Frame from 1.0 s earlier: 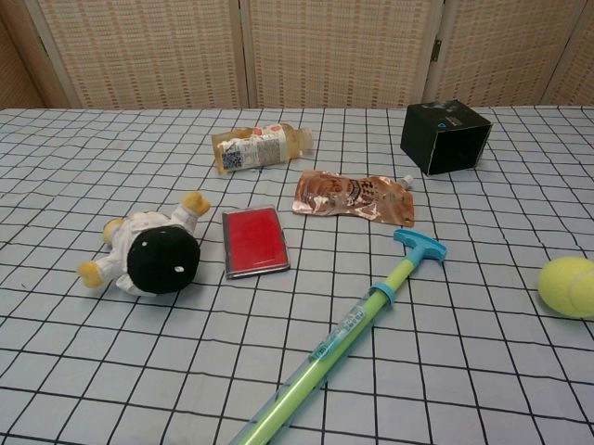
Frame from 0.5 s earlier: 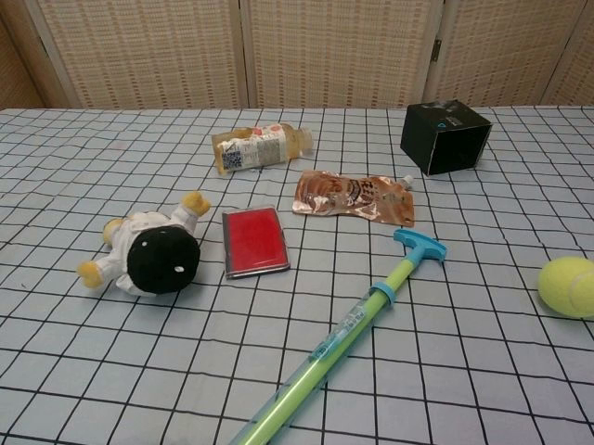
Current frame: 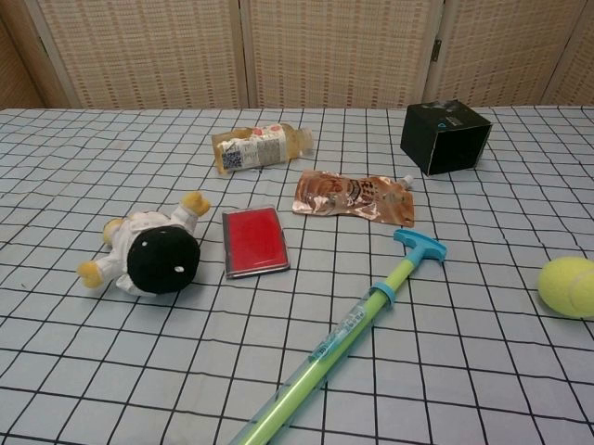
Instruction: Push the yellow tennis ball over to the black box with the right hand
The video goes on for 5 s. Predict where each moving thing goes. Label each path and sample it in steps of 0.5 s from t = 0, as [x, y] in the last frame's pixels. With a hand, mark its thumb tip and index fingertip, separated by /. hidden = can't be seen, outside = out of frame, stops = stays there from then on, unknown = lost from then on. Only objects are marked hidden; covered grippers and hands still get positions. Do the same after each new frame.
yellow tennis ball: [571, 286] [571, 286] [571, 286] [571, 286] [568, 284] [547, 260] [528, 241] [517, 226] [502, 214] [491, 203] [480, 196]
right robot hand: outside outside outside outside outside outside [568, 273]/[561, 297] [559, 254]/[549, 278] [545, 241]/[536, 263] [534, 221]/[524, 243] [519, 212]/[511, 234]

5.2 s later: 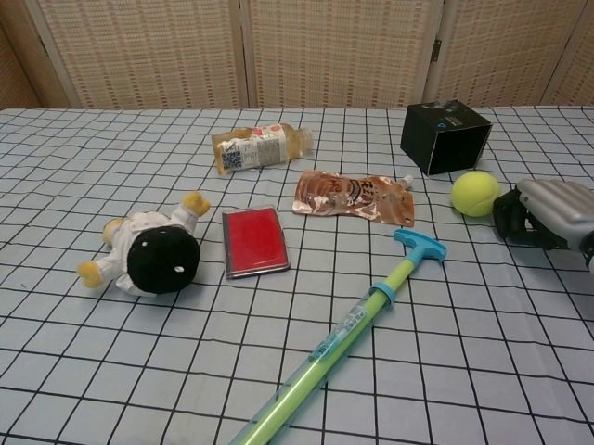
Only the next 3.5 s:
yellow tennis ball: [475, 194] [465, 190] [453, 181] [448, 175] [443, 168] [438, 159] [433, 148] [430, 140]
right robot hand: [512, 211]/[506, 234] [488, 203]/[479, 224] [468, 199]/[460, 220] [457, 194]/[445, 211] [456, 188]/[435, 183] [458, 186]/[435, 154] [446, 202]/[437, 148] [446, 207]/[445, 140]

